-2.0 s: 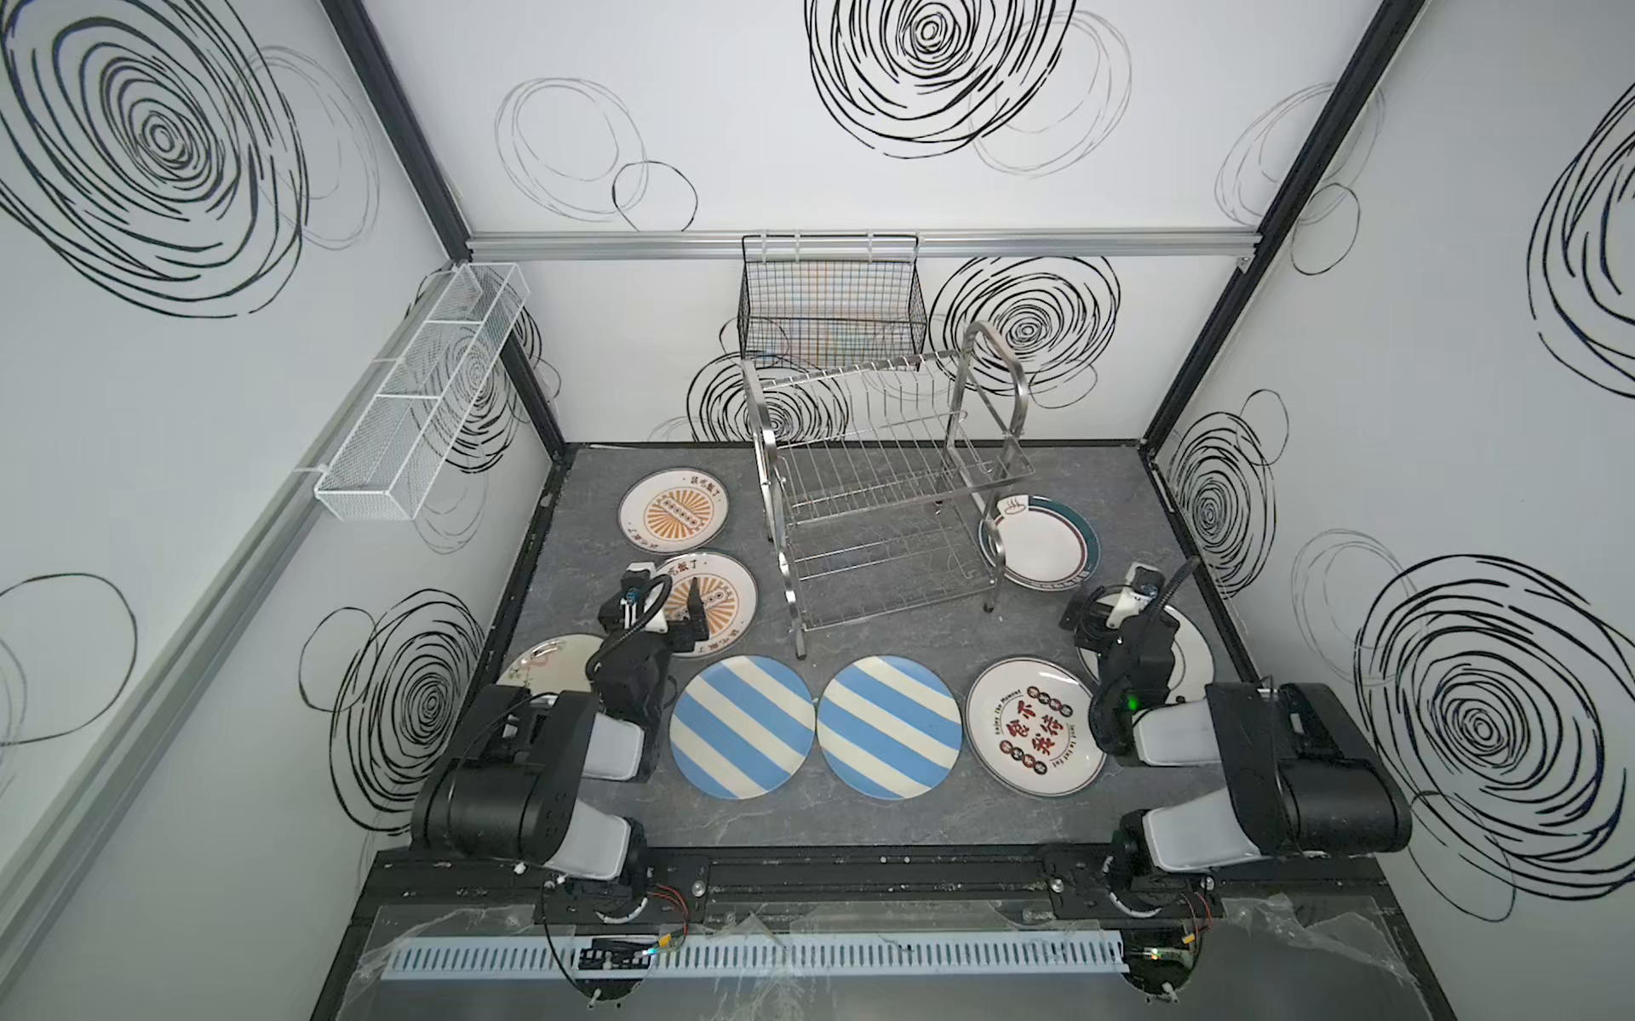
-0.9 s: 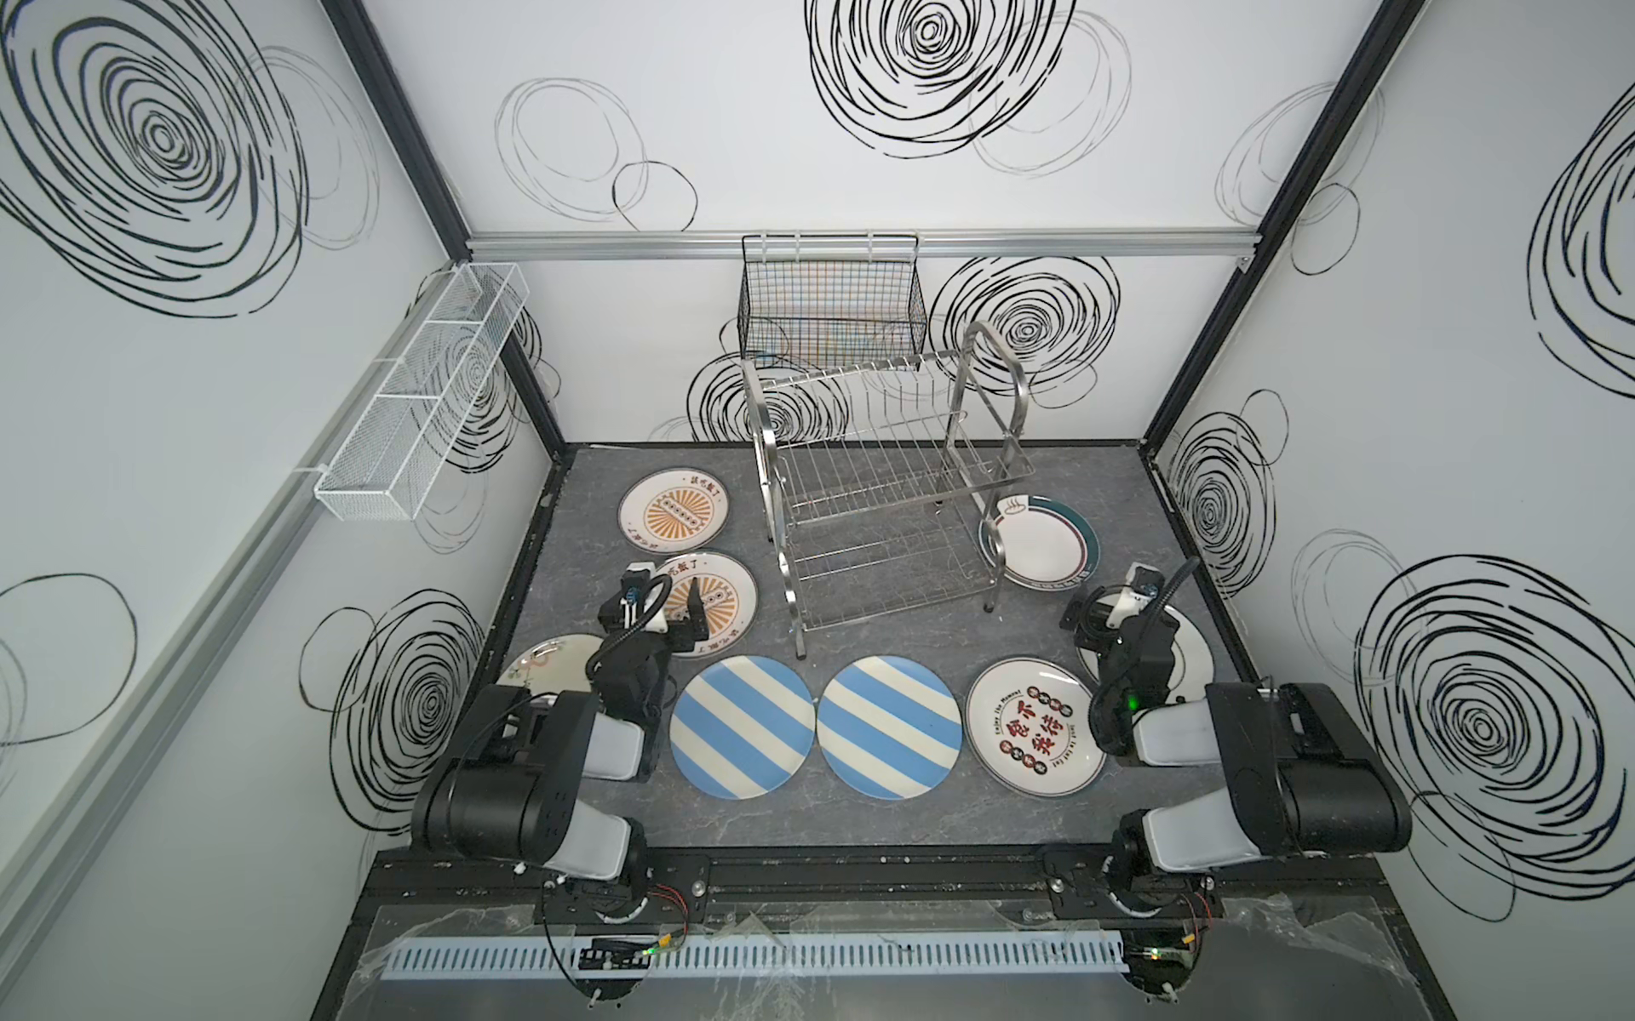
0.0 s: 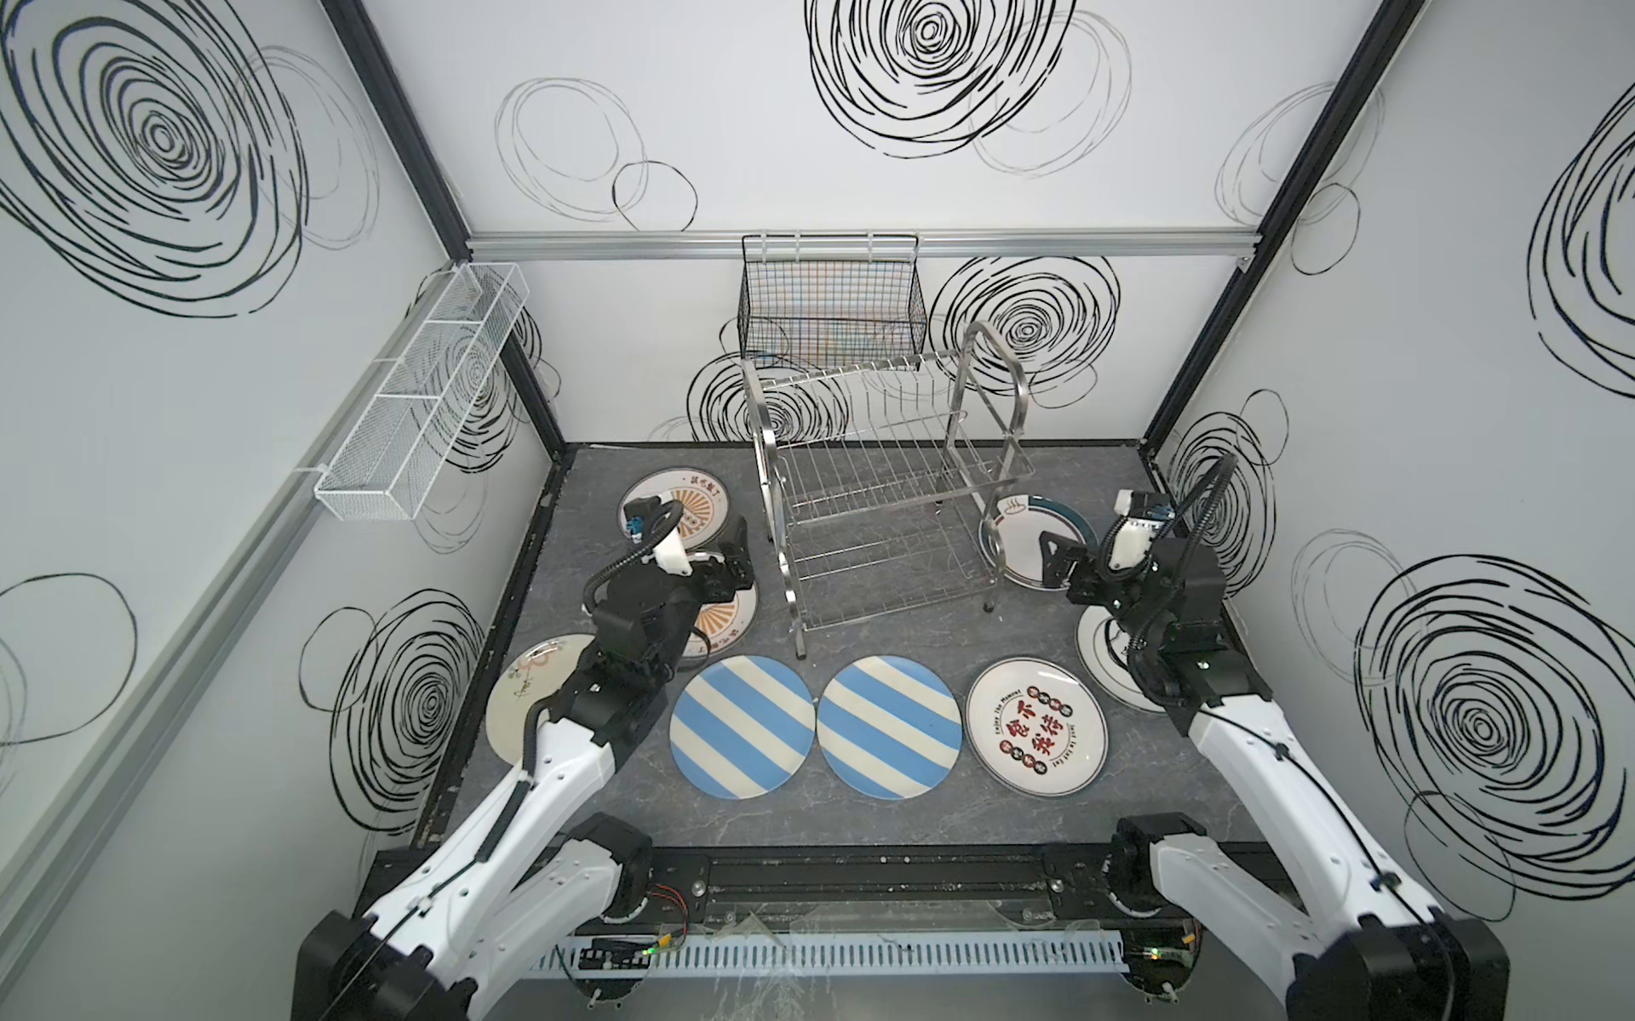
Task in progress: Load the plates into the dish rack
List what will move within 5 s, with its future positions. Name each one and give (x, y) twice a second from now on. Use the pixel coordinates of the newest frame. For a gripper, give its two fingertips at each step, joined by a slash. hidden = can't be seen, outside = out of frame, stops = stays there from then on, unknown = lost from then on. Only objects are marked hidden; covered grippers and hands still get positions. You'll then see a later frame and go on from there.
robot's left gripper: (676, 527)/(741, 520) (743, 625)/(802, 626) (760, 660)/(818, 662) (759, 682)/(816, 684) (757, 693)/(813, 696) (772, 700)/(827, 707) (782, 712)/(838, 727) (795, 701)/(851, 719) (813, 694)/(868, 716) (817, 697)/(871, 723) (835, 710)/(887, 740)
robot's right gripper: (1040, 536)/(1103, 541) (957, 652)/(1005, 647) (925, 730)/(976, 728) (915, 766)/(972, 762) (920, 768)/(983, 764) (914, 751)/(968, 759) (914, 747)/(961, 760) (912, 741)/(954, 756) (914, 740)/(953, 756) stops

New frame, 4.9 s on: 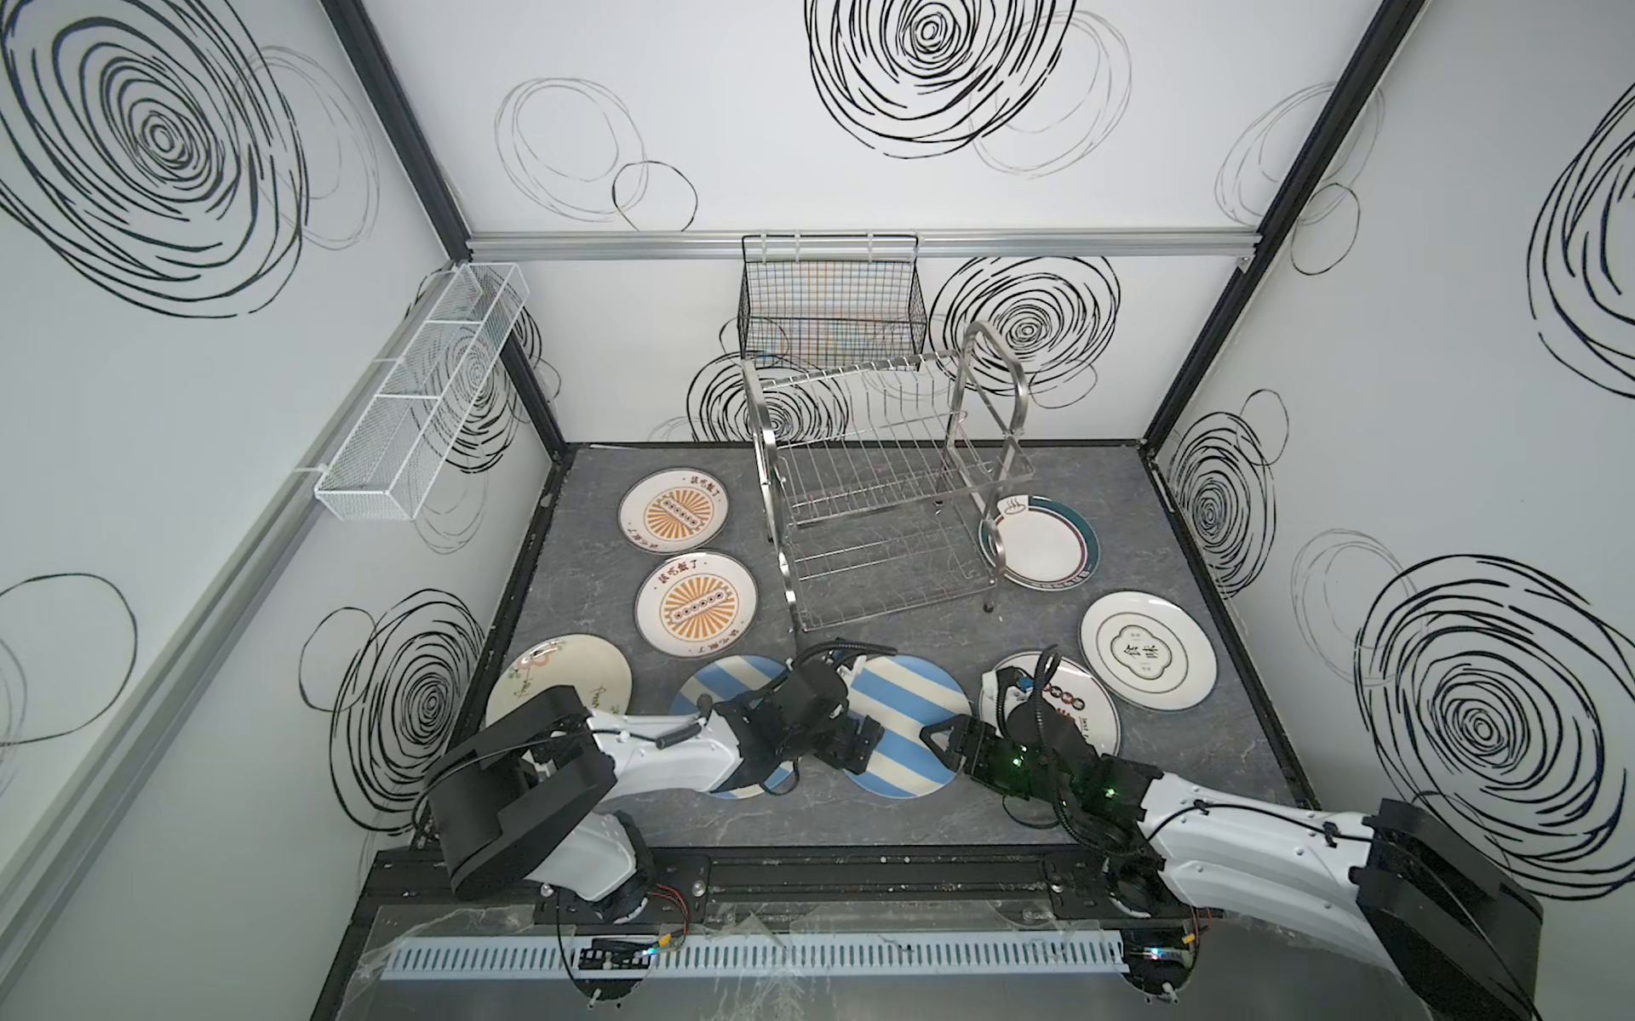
blue and white striped plate: (902, 727) (912, 733) (909, 725) (907, 717) (950, 676) (948, 648) (974, 604) (999, 579) (1013, 543) (1005, 465) (1007, 385)
robot's left gripper: (831, 706)/(883, 734) (839, 715)/(890, 746) (842, 712)/(892, 745) (853, 706)/(903, 737) (810, 665)/(867, 685) (722, 642)/(782, 646) (707, 647)/(767, 646) (700, 643)/(760, 637) (710, 643)/(768, 641) (723, 632)/(779, 639) (721, 634)/(777, 643)
robot's right gripper: (924, 739)/(954, 755) (939, 746)/(957, 757) (955, 749)/(961, 753) (948, 725)/(952, 727) (994, 689)/(997, 690) (993, 658)/(996, 658) (1005, 602)/(1009, 602) (1041, 587)/(1046, 587) (1067, 562)/(1072, 562) (1064, 495)/(1069, 494) (1082, 388)/(1088, 388)

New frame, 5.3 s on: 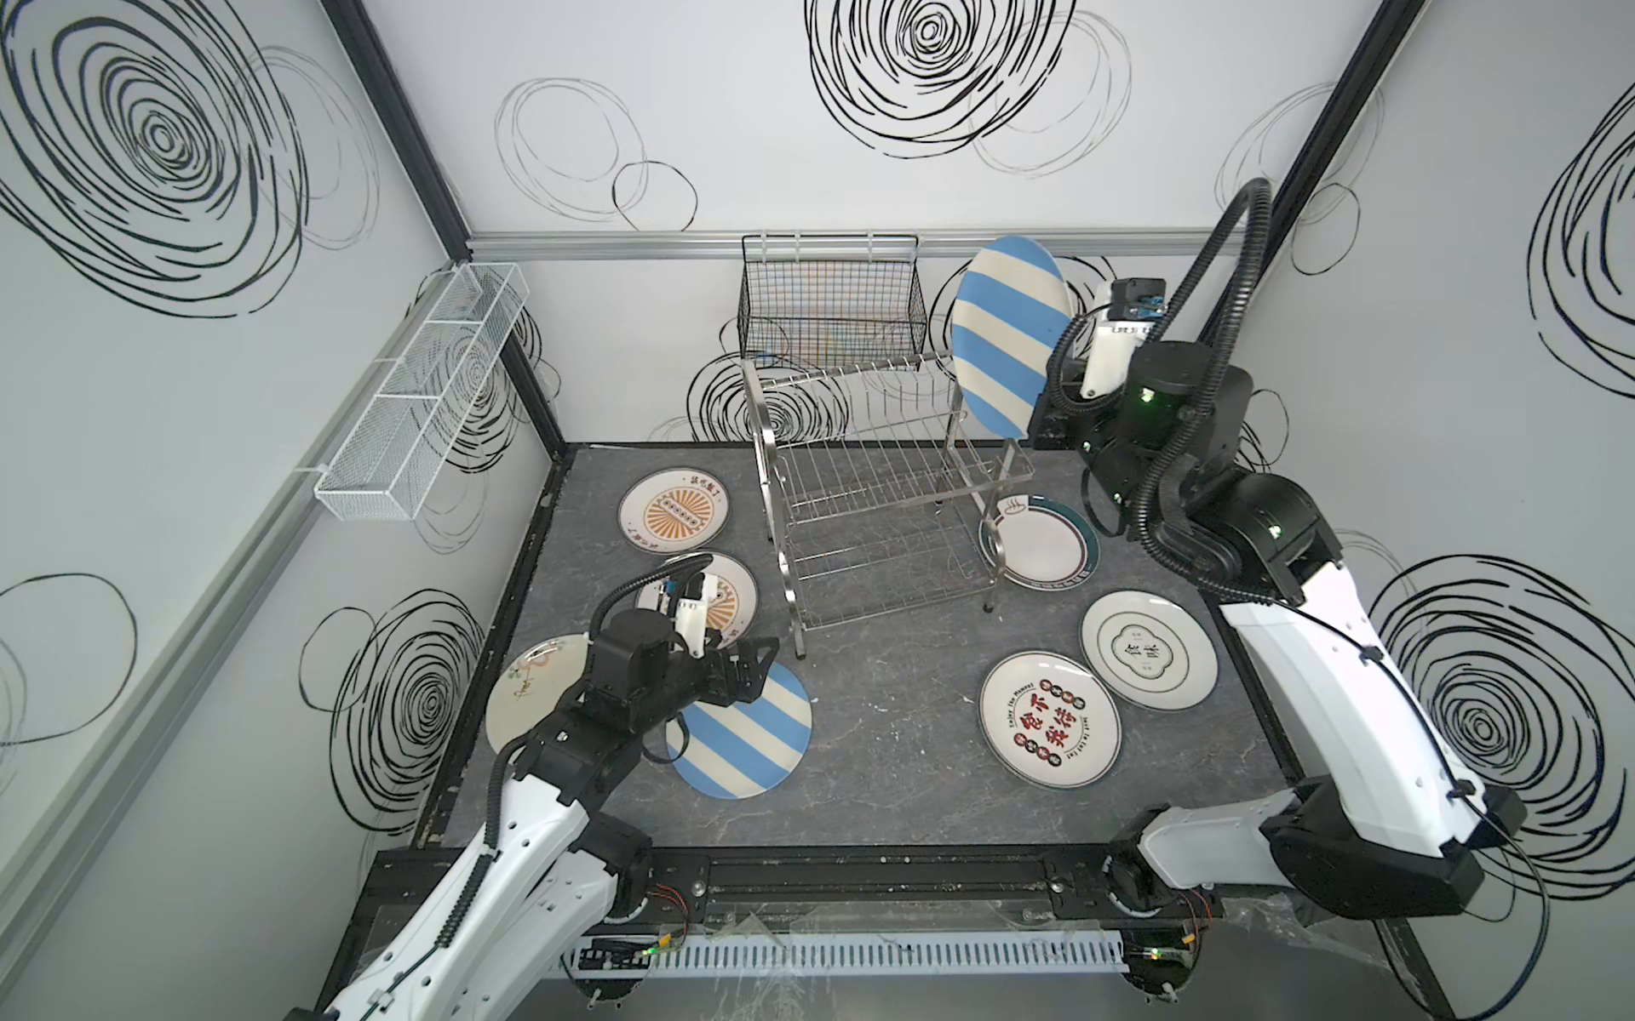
blue and white striped plate: (1012, 337) (1004, 342) (976, 355) (982, 356) (984, 347) (974, 354) (965, 361) (964, 373) stops
robot's right gripper: (1055, 361)/(1062, 361) (1037, 360)/(1043, 360) (1008, 368)/(1013, 367) (1009, 375)/(1014, 375) (1012, 359)/(1018, 359) (1003, 356)/(1009, 355) (994, 371)/(999, 371) (989, 383)/(994, 383) stops

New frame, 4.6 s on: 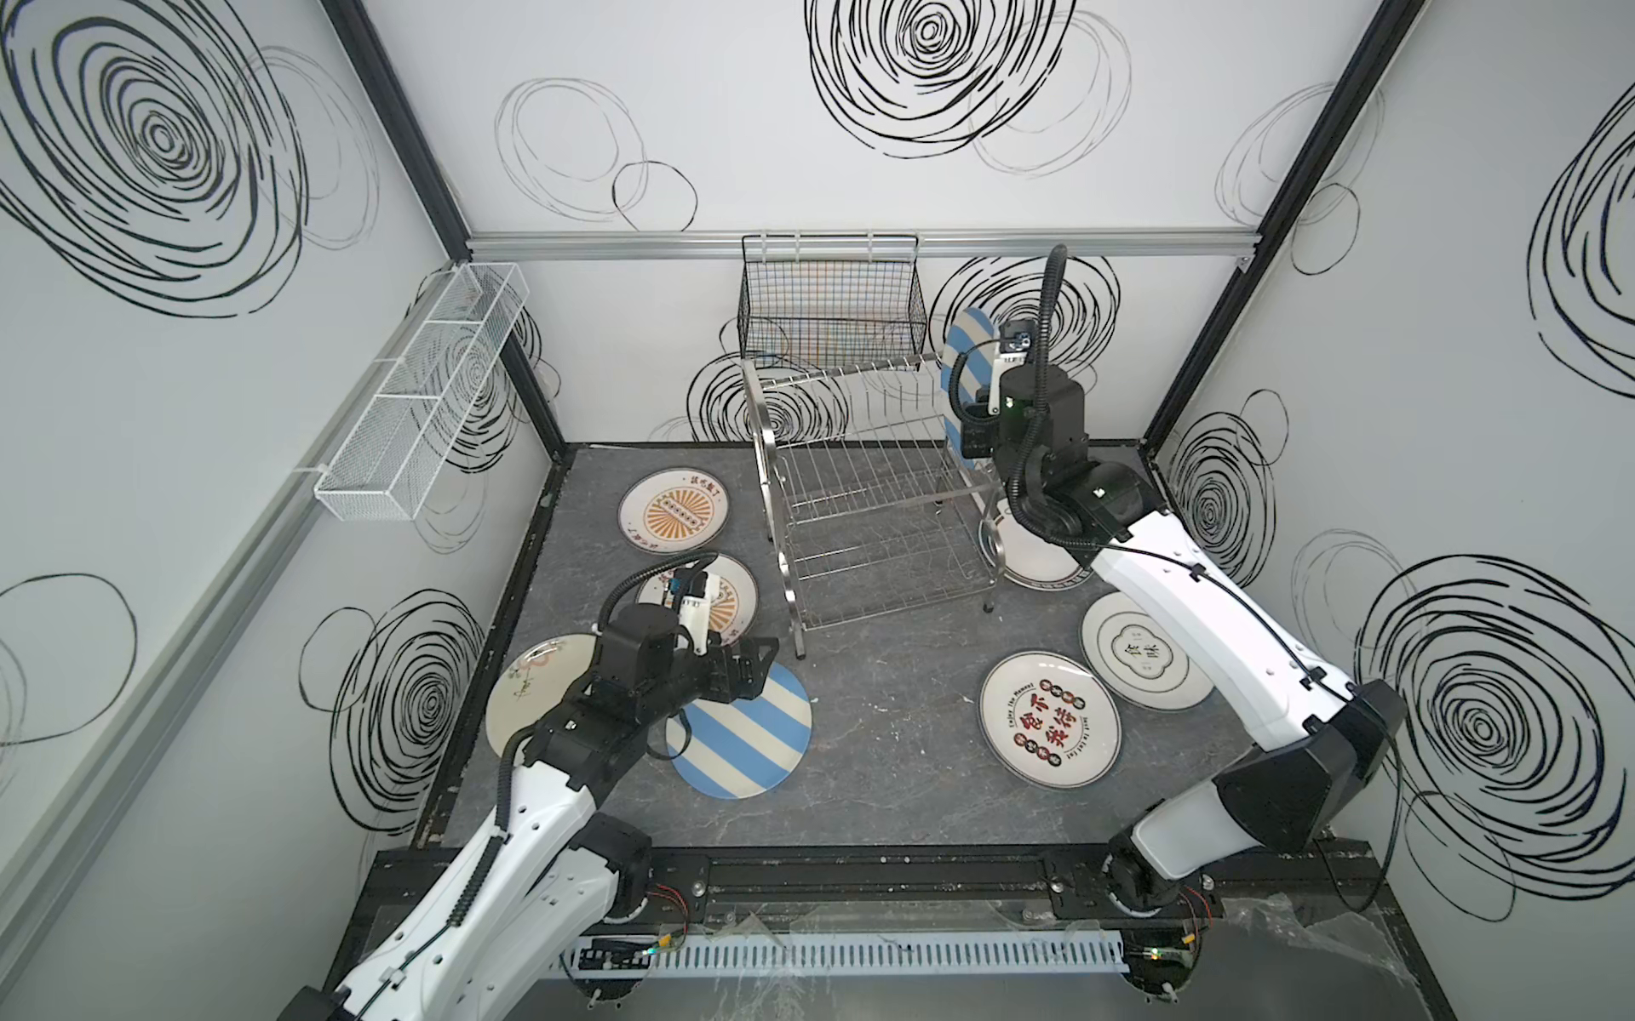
blue and white striped plate: (973, 388) (968, 379) (966, 353) (959, 359) (960, 371) (959, 384) (961, 393) (970, 391) (992, 355) (997, 343) (983, 352)
robot's left gripper: (721, 636)/(777, 643) (721, 637)/(777, 644) (721, 637)/(777, 644) (721, 638)/(777, 644) (721, 638)/(777, 644) (721, 638)/(777, 644) (721, 638)/(777, 644) (734, 624)/(787, 628) (777, 624)/(830, 633) stops
robot's right gripper: (984, 389)/(1004, 387) (992, 375)/(998, 375) (991, 344)/(997, 343) (982, 354)/(988, 353) (981, 368)/(987, 367) (969, 369)/(998, 366) (972, 361)/(1009, 357) (993, 377)/(1000, 376) (1014, 347)/(1021, 346) (1025, 332)/(1033, 331) (1003, 342)/(1010, 341)

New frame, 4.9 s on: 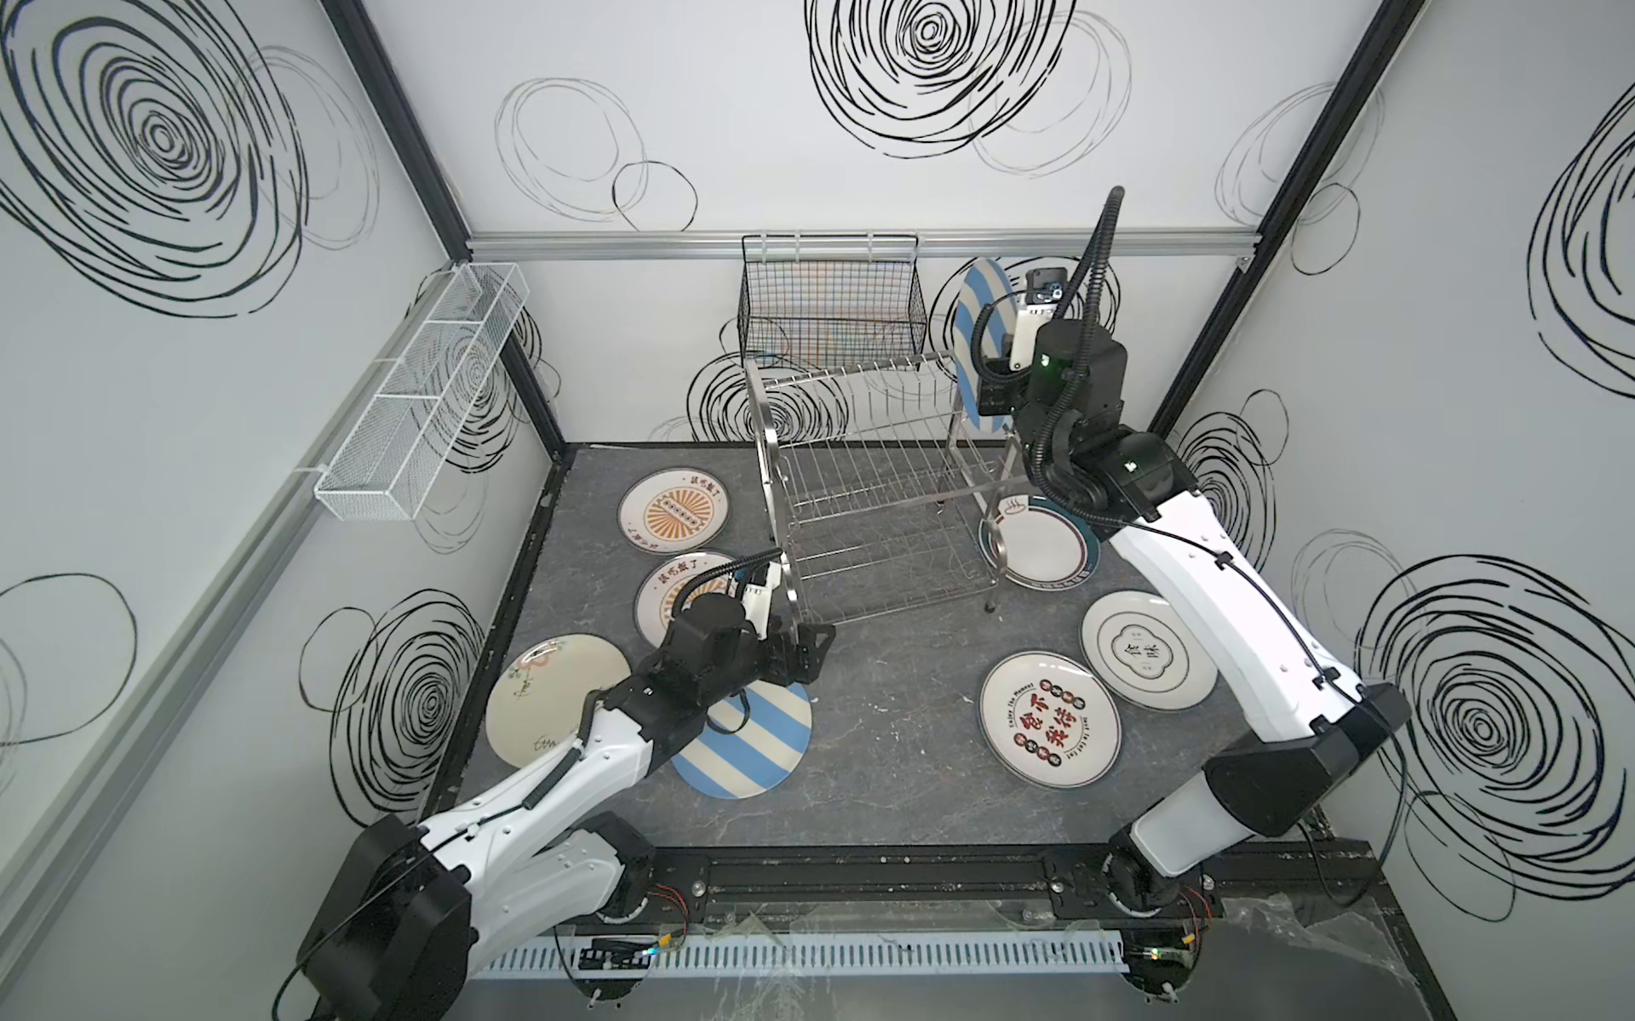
blue and white striped plate: (986, 347) (976, 365) (968, 380) (968, 385) (968, 387) (974, 391) stops
robot's left gripper: (781, 620)/(834, 631) (781, 621)/(833, 632) (780, 622)/(833, 632) (774, 622)/(827, 631) (765, 617)/(819, 625) (763, 623)/(816, 631) (756, 628)/(811, 633) (722, 636)/(782, 632) (691, 656)/(753, 642) (666, 688)/(728, 666) (655, 701)/(715, 674)
robot's right gripper: (1010, 337)/(1018, 337) (996, 350)/(1003, 350) (988, 370)/(999, 369) (982, 354)/(1020, 352) (991, 347)/(1036, 343) (990, 369)/(1016, 366) (1000, 350)/(1058, 344) (1024, 371)/(1096, 365) (950, 544)/(998, 523) (900, 704)/(942, 681) (883, 739)/(925, 718)

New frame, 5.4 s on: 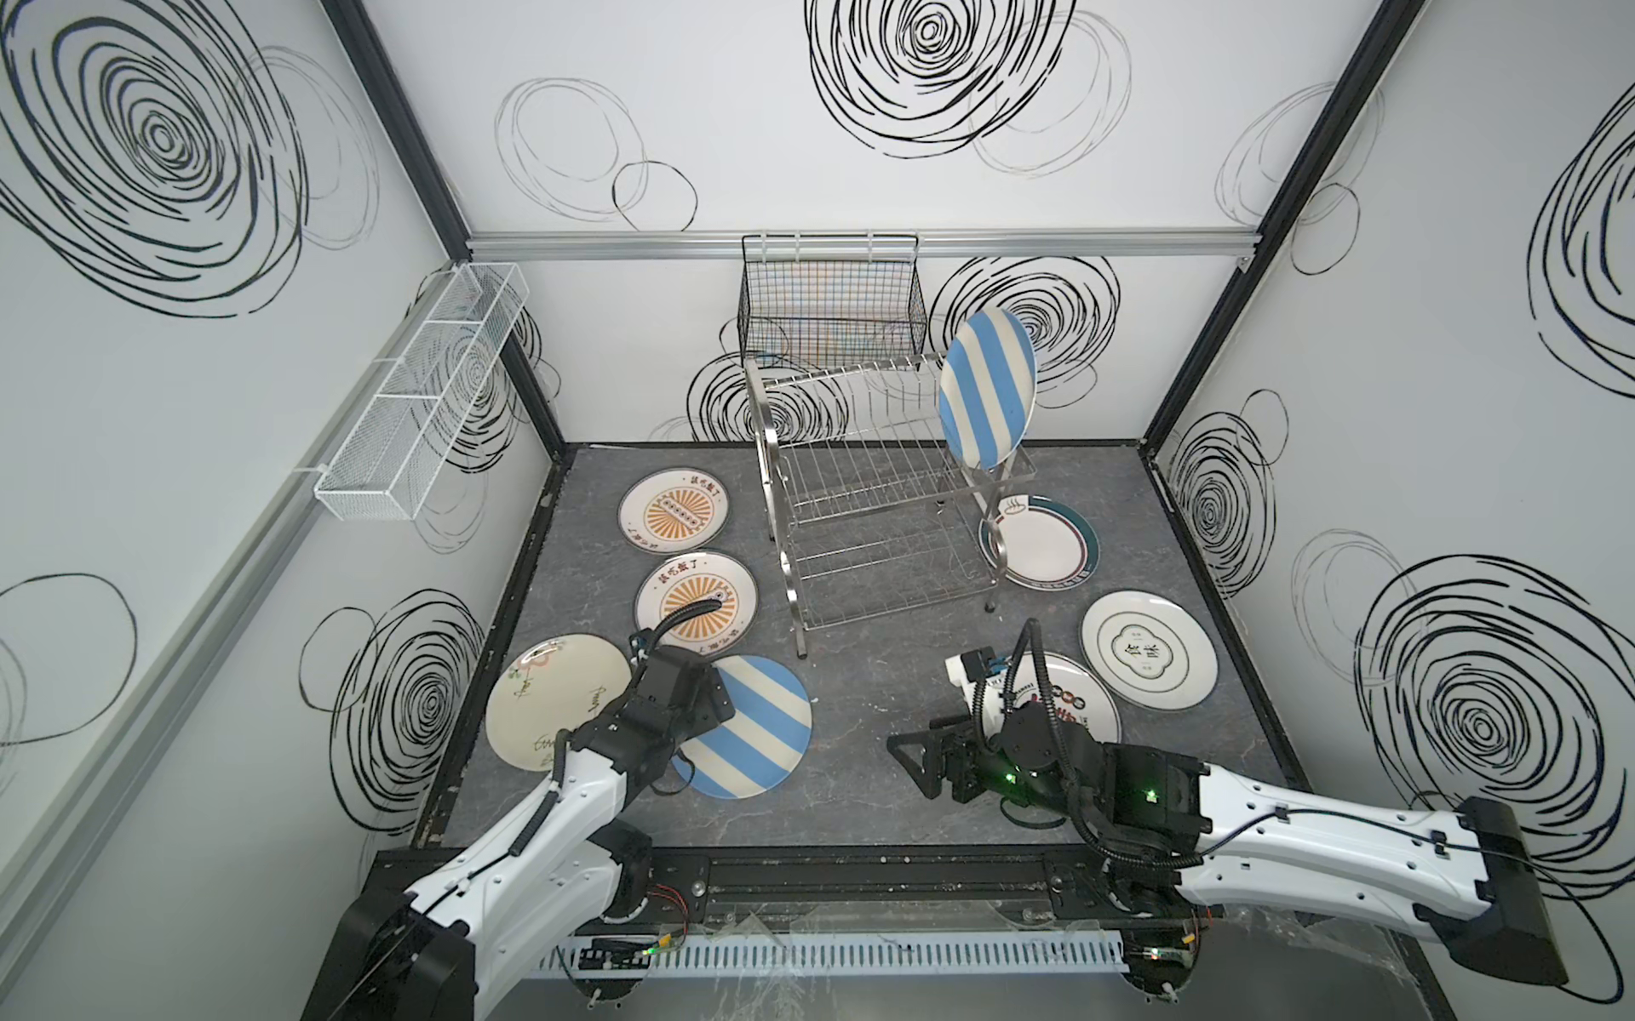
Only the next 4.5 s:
blue and white striped plate: (741, 727) (746, 727) (751, 727) (770, 728) (782, 730) (797, 733) (812, 737) (822, 740) (831, 743) (841, 744)
robot's left gripper: (659, 713)/(718, 686) (670, 714)/(727, 687) (679, 716)/(735, 691) (711, 726)/(768, 706) (700, 704)/(758, 685) (730, 715)/(788, 706) (742, 721)/(798, 714) (752, 723)/(808, 719) (764, 726)/(818, 723) (776, 736)/(829, 734)
robot's right gripper: (888, 745)/(930, 728) (885, 747)/(928, 731) (874, 753)/(919, 738) (859, 759)/(903, 749) (871, 738)/(912, 735) (859, 759)/(901, 756) (862, 738)/(899, 740) stops

